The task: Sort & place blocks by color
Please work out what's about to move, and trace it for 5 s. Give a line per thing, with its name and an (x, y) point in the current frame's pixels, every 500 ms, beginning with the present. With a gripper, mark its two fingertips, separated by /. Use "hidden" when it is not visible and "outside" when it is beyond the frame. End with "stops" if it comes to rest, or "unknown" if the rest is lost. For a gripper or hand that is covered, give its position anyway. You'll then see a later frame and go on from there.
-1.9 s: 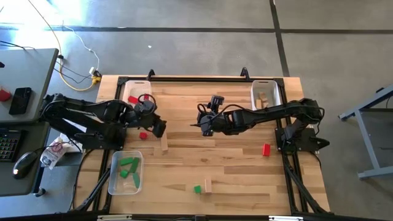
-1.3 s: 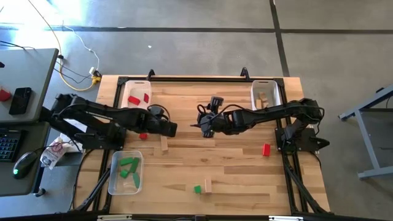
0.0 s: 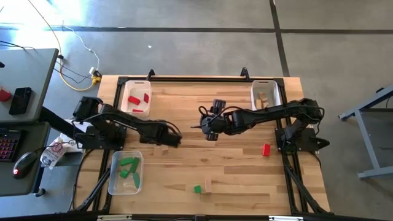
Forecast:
long plain wooden block: (164, 142) hidden hidden hidden hidden (186, 136) (188, 135) (190, 134) (192, 133) stops
robot's left gripper: (159, 139)/(166, 140) (160, 142)/(168, 143) (161, 143)/(168, 145) (163, 142)/(166, 145) (166, 141)/(168, 144) (177, 138)/(178, 142) (180, 135)/(181, 139) (190, 134)/(190, 138) (193, 131)/(193, 135) stops
robot's right gripper: (206, 120)/(208, 112) (206, 122)/(208, 113) (206, 122)/(208, 113) (206, 122)/(208, 113) (205, 133)/(205, 124) (200, 133)/(199, 125) (193, 136)/(191, 127) (193, 139)/(191, 130) (200, 138)/(198, 129) (202, 137)/(201, 127) (203, 133)/(202, 128)

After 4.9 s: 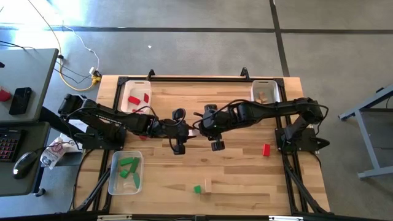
long plain wooden block: (193, 133) (194, 131) (201, 122) hidden (238, 106) (254, 98) hidden hidden hidden hidden (263, 104)
robot's left gripper: (195, 130)/(196, 135) (195, 129)/(196, 135) (192, 123)/(193, 133) (191, 123)/(192, 133) (191, 123)/(192, 133) (191, 123)/(192, 133) (191, 122)/(192, 132) (191, 122)/(192, 132) (190, 122)/(191, 132) (187, 121)/(188, 130) (186, 121)/(188, 130)
robot's right gripper: (203, 134)/(202, 128) (203, 133)/(203, 128) (210, 125)/(210, 120) (228, 113)/(230, 109) (241, 111)/(243, 108) (253, 103)/(256, 101) (267, 98)/(271, 98) (264, 99)/(269, 98) (263, 101)/(270, 100) (253, 108)/(261, 107) (249, 127)/(256, 124)

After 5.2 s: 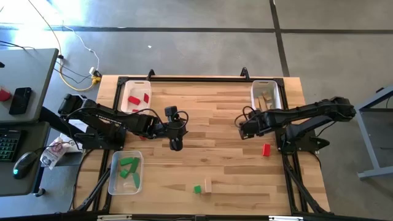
robot's right gripper: (250, 132)/(257, 130) (255, 140)/(262, 139) (260, 147)/(268, 147) (263, 152)/(271, 152) (264, 153)/(272, 153) (264, 155)/(272, 155) (264, 154)/(272, 155) (264, 151)/(272, 152) (260, 141)/(268, 141) (257, 144)/(265, 145) (261, 149)/(269, 150)

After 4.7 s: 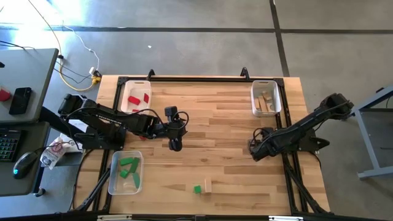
red rectangular block: hidden hidden hidden hidden (256, 143) (245, 137) (234, 130) (220, 121) (210, 118) (206, 117) (203, 113)
robot's left gripper: (186, 121)/(187, 131) (186, 121)/(187, 131) (186, 121)/(187, 131) (186, 121)/(187, 131) (185, 114)/(188, 123) (190, 110)/(193, 117) (194, 107)/(198, 112) (197, 108)/(200, 113) (197, 111)/(201, 117) (199, 112)/(203, 117) (198, 108)/(202, 113)
robot's right gripper: (259, 147)/(266, 147) (262, 151)/(270, 152) (264, 154)/(272, 154) (265, 153)/(269, 153) (256, 148)/(260, 148) (245, 141)/(248, 140) (234, 135)/(237, 133) (220, 126)/(222, 122) (212, 121)/(213, 117) (209, 120)/(209, 116) (207, 116)/(207, 112)

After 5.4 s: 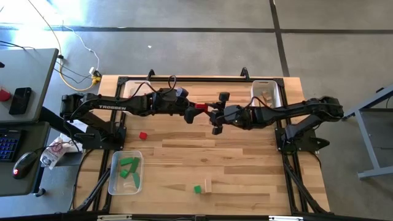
red rectangular block: (201, 107) (201, 107) (201, 107) (187, 104) hidden hidden hidden hidden hidden hidden hidden
robot's left gripper: (200, 106)/(204, 110) (201, 106)/(203, 108) (200, 107)/(201, 109) (187, 106)/(188, 107) (161, 98)/(162, 99) (146, 98)/(147, 99) (138, 101)/(140, 102) (134, 98)/(139, 101) (136, 102)/(143, 106) (139, 105)/(145, 110) (144, 112)/(149, 117)
robot's right gripper: (204, 110)/(205, 106) (205, 111)/(205, 107) (205, 112)/(206, 106) (206, 114)/(208, 106) (206, 115)/(208, 106) (207, 120)/(209, 112) (207, 121)/(209, 113) (207, 124)/(209, 116) (207, 137)/(207, 130) (210, 153)/(208, 144) (207, 158)/(204, 149)

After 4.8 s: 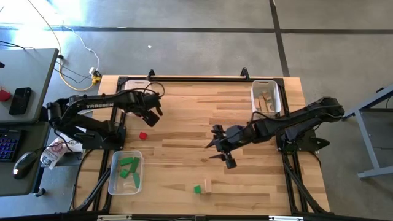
robot's left gripper: (142, 110)/(148, 114) (145, 114)/(150, 119) (147, 120)/(152, 125) (153, 127)/(157, 133) (160, 131)/(163, 138) (161, 129)/(164, 136) (161, 127)/(165, 134) stops
robot's right gripper: (209, 157)/(206, 149) (205, 159)/(203, 150) (204, 164)/(204, 155) (200, 173)/(201, 164) (203, 178)/(208, 172) (207, 181)/(213, 177) (206, 180)/(213, 177) (206, 184)/(213, 181) (205, 185)/(212, 182) (209, 186)/(216, 183) (213, 186)/(216, 183)

